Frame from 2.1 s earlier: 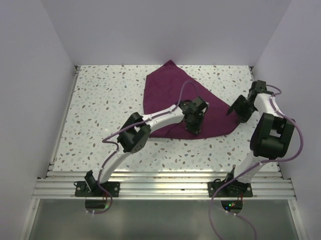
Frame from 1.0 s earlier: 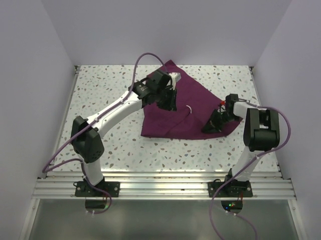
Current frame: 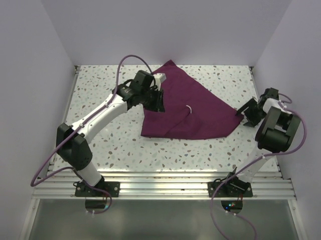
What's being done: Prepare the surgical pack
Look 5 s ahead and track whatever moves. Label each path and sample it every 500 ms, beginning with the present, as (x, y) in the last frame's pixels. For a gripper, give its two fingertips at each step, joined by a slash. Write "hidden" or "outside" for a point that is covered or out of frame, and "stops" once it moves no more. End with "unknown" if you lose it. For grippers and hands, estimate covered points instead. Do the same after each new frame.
maroon surgical wrap cloth: (182, 107) (181, 107) (180, 106) (177, 105) (170, 104) (167, 103) stops
robot's left gripper: (161, 110)/(164, 111) (161, 107)/(164, 108) (157, 104)/(159, 104) (155, 104)/(157, 104) (146, 102)/(148, 102) (138, 108)/(140, 108) (132, 114)/(133, 114) (132, 115)/(133, 115) (132, 111)/(133, 111) (136, 109)/(137, 109) (143, 99)/(143, 99)
robot's right gripper: (236, 115)/(244, 124) (235, 113)/(239, 118) (230, 112)/(230, 112) (206, 93)/(206, 93) (166, 89)/(166, 89) (156, 98)/(156, 98) (149, 105)/(149, 105) (140, 112)/(147, 113) (148, 100)/(152, 101) (145, 114)/(145, 114) (150, 105)/(150, 105)

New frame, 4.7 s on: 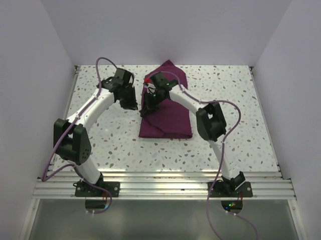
robot's left gripper: (136, 109)/(137, 108) (150, 94)/(150, 94) (165, 94)/(165, 94) (160, 98)/(160, 98) (154, 85)/(154, 85) (149, 90)/(149, 90) (148, 78)/(149, 77) (149, 82)/(150, 81) (140, 77)/(146, 74) (137, 76)/(144, 73) (142, 77)/(148, 74)
robot's right gripper: (142, 116)/(142, 116) (161, 96)/(161, 96) (175, 95)/(175, 95) (174, 100)/(174, 100) (175, 91)/(175, 91) (175, 92)/(175, 92) (175, 79)/(175, 79) (177, 83)/(177, 84) (179, 77)/(182, 81) (184, 76)/(191, 81) (182, 75)/(186, 79)

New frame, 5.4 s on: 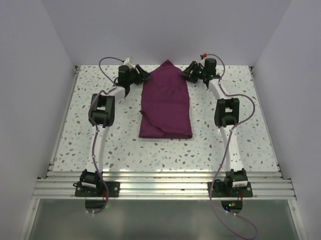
maroon surgical wrap cloth: (166, 103) (166, 104) (166, 106) (166, 110) (166, 116) (166, 122) (165, 126) (164, 130) stops
robot's left gripper: (146, 77)/(150, 75) (149, 75)/(149, 75) (149, 75)/(149, 75) (148, 84)/(148, 84) (146, 97)/(146, 97) (146, 110)/(146, 110) (145, 118)/(145, 118) (144, 123)/(145, 122) (139, 119)/(142, 119) (137, 117)/(140, 117) (137, 117)/(140, 117)
robot's right gripper: (179, 76)/(182, 79) (180, 79)/(180, 79) (181, 76)/(181, 76) (185, 86)/(185, 86) (187, 97)/(187, 97) (187, 113)/(187, 113) (186, 124)/(186, 124) (182, 134)/(185, 135) (182, 121)/(191, 125) (176, 108)/(184, 111) (167, 107)/(174, 109)

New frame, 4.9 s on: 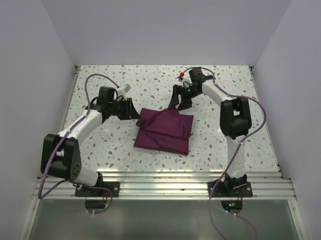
robot's left gripper: (137, 117)/(140, 117) (137, 119)/(140, 119) (136, 119)/(139, 119) (132, 118)/(135, 117) (130, 116)/(133, 115) (130, 117)/(133, 116) (137, 115)/(139, 114) (150, 129)/(150, 129) (139, 120)/(139, 120) (132, 127)/(132, 127) (139, 136)/(139, 136)
robot's right gripper: (169, 108)/(177, 110) (168, 107)/(172, 108) (169, 110)/(172, 112) (169, 115)/(169, 115) (166, 139)/(166, 139) (171, 149)/(171, 149) (168, 156)/(172, 156) (163, 141)/(171, 141) (196, 126)/(196, 126) (197, 132)/(197, 132) (182, 121)/(182, 121)

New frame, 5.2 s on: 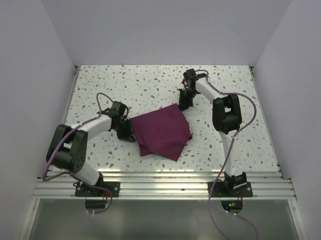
robot's left gripper: (134, 140)/(134, 140) (123, 129)/(131, 128) (159, 121)/(168, 128) (163, 136)/(168, 146) (159, 139)/(164, 148) (159, 139)/(163, 149) (159, 139)/(162, 145) (162, 140)/(163, 142) (169, 137)/(169, 138) (169, 139)/(171, 142) (169, 145)/(172, 151)
robot's right gripper: (178, 112)/(178, 112) (195, 108)/(209, 114) (196, 124)/(210, 131) (199, 132)/(213, 139) (199, 135)/(213, 143) (198, 134)/(212, 143) (198, 135)/(212, 143) (197, 136)/(211, 145) (188, 140)/(197, 147) (187, 139)/(193, 146) (187, 139)/(193, 146)

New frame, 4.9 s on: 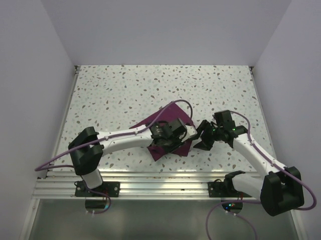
robot's left gripper: (169, 144)/(172, 150) (165, 148)/(168, 154) (164, 145)/(166, 149) (165, 146)/(168, 152) (166, 146)/(169, 151) (166, 147)/(170, 153) (166, 148)/(167, 150) (166, 148)/(166, 148) (170, 141)/(171, 141) (161, 141)/(170, 157) (157, 139)/(167, 153)

